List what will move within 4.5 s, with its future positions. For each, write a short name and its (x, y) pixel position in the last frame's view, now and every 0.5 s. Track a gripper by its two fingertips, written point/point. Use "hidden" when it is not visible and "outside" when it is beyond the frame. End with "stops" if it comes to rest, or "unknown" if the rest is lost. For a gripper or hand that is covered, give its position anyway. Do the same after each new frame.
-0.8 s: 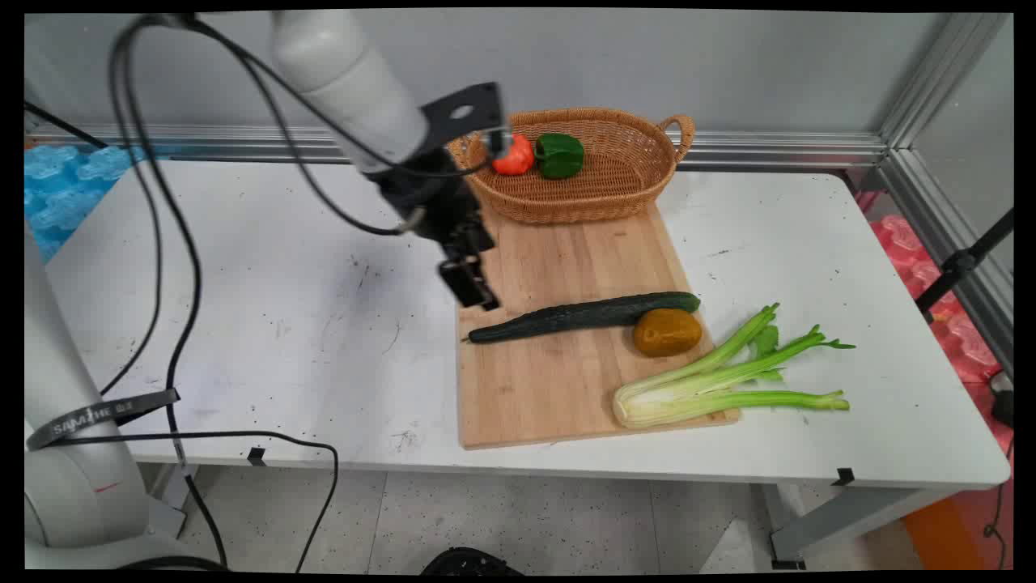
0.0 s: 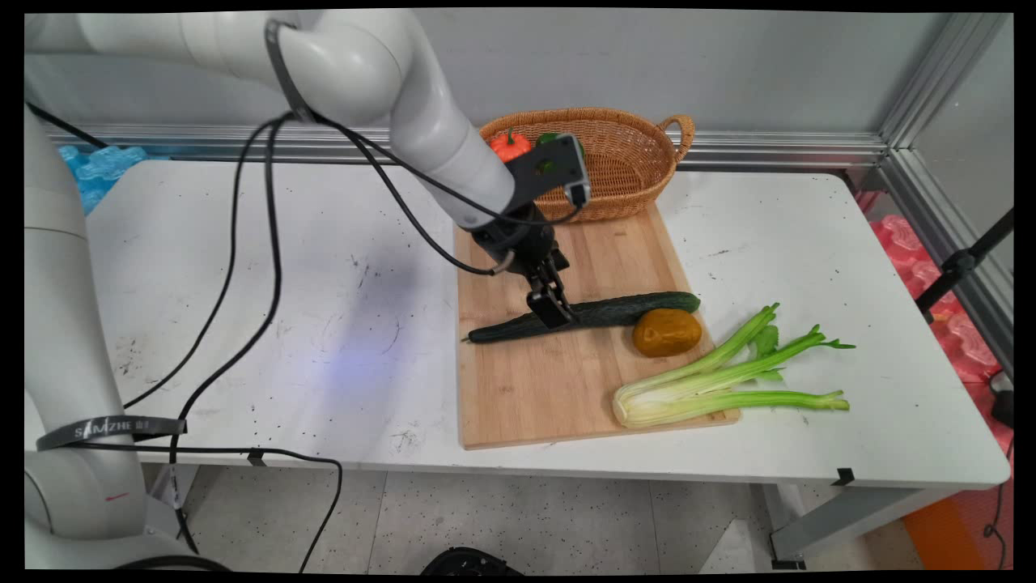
dark green cucumber: (584, 316) (584, 316) (584, 314) (589, 299) (617, 238) (635, 161) (618, 140) (605, 134) (595, 149) (589, 159)
black robot gripper: (562, 327)/(557, 288) (575, 332)/(570, 295) (584, 332)/(581, 309) (593, 315)/(589, 294) (618, 254)/(615, 233) (633, 175)/(627, 156) (616, 155)/(611, 137) (603, 149)/(598, 131) (596, 160)/(590, 136) (592, 165)/(586, 136)

